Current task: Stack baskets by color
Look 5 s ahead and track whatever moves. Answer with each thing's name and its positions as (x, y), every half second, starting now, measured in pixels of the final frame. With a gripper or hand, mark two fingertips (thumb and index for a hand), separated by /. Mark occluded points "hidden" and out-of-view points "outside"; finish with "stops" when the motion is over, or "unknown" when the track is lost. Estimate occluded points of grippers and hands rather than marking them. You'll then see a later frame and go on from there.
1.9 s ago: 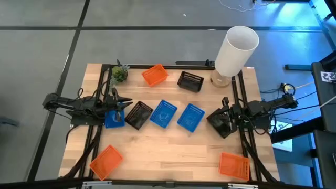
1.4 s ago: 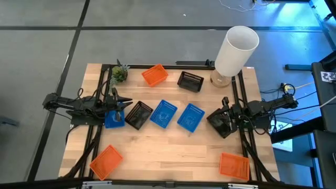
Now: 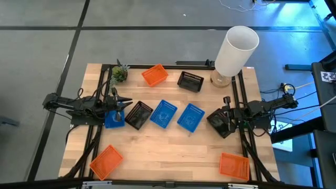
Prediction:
robot's left gripper: (132, 100)/(133, 102) (131, 97)/(131, 100) (132, 106)/(133, 108) (133, 119)/(134, 120) (135, 122)/(136, 123) (139, 123)/(142, 125) (145, 123)/(147, 126) (146, 123)/(148, 125) (142, 120)/(144, 122) (141, 120)/(143, 123) (139, 116)/(139, 117)
robot's right gripper: (212, 117)/(212, 114) (219, 107)/(219, 104) (216, 101)/(216, 98) stops

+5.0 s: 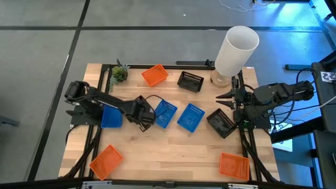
black plastic basket: (138, 109) (156, 90) (183, 79) (193, 80) (191, 80) stops
human hand: outside outside outside (175, 188)/(169, 187) (175, 187)/(172, 184) (176, 185)/(174, 181) outside outside outside outside outside
robot's left gripper: (139, 116)/(139, 117) (155, 99)/(155, 99) (177, 84)/(177, 84) (187, 86)/(187, 86) (184, 84)/(184, 84) (185, 83)/(184, 84) (188, 81)/(187, 83) (185, 84)/(185, 86) (176, 82)/(176, 84) (170, 76)/(170, 78) (169, 77)/(169, 79)
robot's right gripper: (216, 101)/(216, 98) (219, 89)/(220, 86) (224, 86)/(225, 84) (225, 85)/(226, 83) (225, 85)/(226, 83) (225, 85)/(226, 83) (225, 86)/(226, 83) (223, 89)/(224, 87) (220, 106)/(221, 104) (216, 120)/(218, 118) (213, 123)/(216, 122)

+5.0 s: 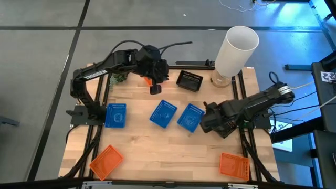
black plastic basket: (222, 123) (222, 123) (222, 123) (222, 122) (222, 115) (207, 90) (191, 78) (193, 81) stops
robot's left gripper: (169, 77)/(169, 79) (169, 79)/(169, 81) (168, 76)/(168, 78) (168, 75)/(168, 77) (168, 75)/(168, 77) (167, 74)/(168, 76) (167, 72)/(167, 75) (166, 71)/(167, 73) (166, 71)/(166, 74) (150, 79)/(150, 81) (137, 100)/(138, 101)
robot's right gripper: (213, 123)/(216, 122) (211, 122)/(214, 121) (212, 126)/(214, 124) (212, 126)/(214, 125) (213, 120)/(213, 120) (194, 89)/(194, 89) (183, 78)/(183, 78) (190, 85)/(190, 85) (191, 86)/(192, 84) (192, 81)/(193, 78) (198, 85)/(198, 81)

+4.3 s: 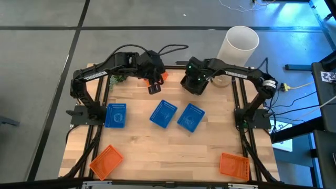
robot's left gripper: (161, 74)/(161, 76) (141, 92)/(143, 93) (127, 110)/(129, 111) (123, 116)/(123, 116) (123, 113)/(125, 115) (121, 115)/(124, 116) (122, 116)/(124, 117) (123, 113)/(126, 114) (121, 113)/(124, 114) stops
robot's right gripper: (191, 84)/(193, 81) (196, 81)/(198, 78) (198, 93)/(197, 88) stops

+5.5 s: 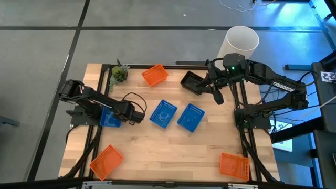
blue plastic basket: (111, 114) (126, 109) (135, 110) (145, 111) (154, 112) stops
blue plastic basket: (163, 114) (163, 114) (161, 114) (158, 113) (156, 113) (154, 112) stops
robot's left gripper: (117, 115)/(119, 116) (136, 113)/(137, 113) (171, 107)/(171, 107) (168, 115)/(168, 115) (162, 115)/(162, 115) (160, 116)/(161, 118) (160, 111)/(162, 113) (154, 99)/(156, 101) (146, 96)/(148, 98) stops
robot's right gripper: (196, 91)/(196, 87) (202, 89)/(202, 85) (205, 87)/(204, 82) (205, 87)/(204, 82) (204, 87)/(204, 82) (204, 87)/(204, 82) (205, 89)/(205, 84) (197, 97)/(197, 93) (188, 111)/(186, 107) (186, 115)/(183, 112) (186, 116)/(184, 114)

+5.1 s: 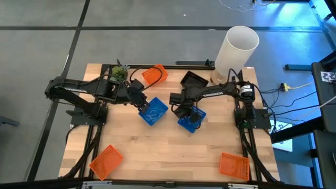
blue plastic basket: (153, 111) (153, 111) (154, 111) (159, 113) (169, 115) stops
blue plastic basket: (153, 112) (153, 112) (154, 112) (159, 113) (169, 116) stops
blue plastic basket: (192, 118) (175, 111) (163, 109) (163, 112) (170, 115) (170, 115) (170, 115) stops
robot's right gripper: (185, 116)/(184, 114) (176, 104)/(176, 104) (154, 102)/(154, 102) (158, 106)/(158, 106) (165, 108)/(164, 107) (167, 106)/(164, 103) (163, 113)/(161, 110) (161, 112)/(159, 110) (161, 110)/(159, 108) (163, 108)/(161, 105) (164, 107)/(164, 106)

